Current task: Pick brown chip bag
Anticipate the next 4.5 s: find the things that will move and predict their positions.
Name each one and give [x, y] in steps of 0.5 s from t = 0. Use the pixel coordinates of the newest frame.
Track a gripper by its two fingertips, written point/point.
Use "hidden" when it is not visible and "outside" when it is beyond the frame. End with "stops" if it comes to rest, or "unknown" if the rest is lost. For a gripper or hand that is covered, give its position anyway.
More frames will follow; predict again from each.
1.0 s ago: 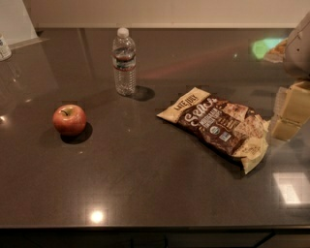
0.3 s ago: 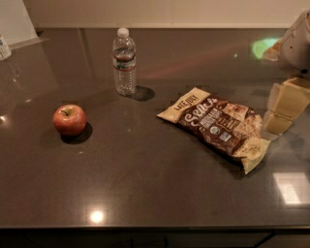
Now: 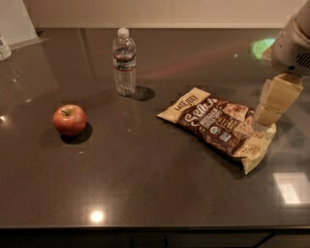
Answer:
brown chip bag: [220, 127] [220, 127] [220, 127] [220, 127] [220, 127] [220, 127] [219, 125] [218, 121] [213, 112] [211, 96]
robot gripper: [259, 129]/[263, 57] [251, 127]/[261, 65] [245, 130]/[259, 75] [238, 137]/[253, 87] [232, 140]/[247, 93] [229, 139]/[241, 105] [227, 134]/[234, 117] [226, 124]/[232, 110] [222, 113]/[228, 101] [222, 97]/[227, 86]

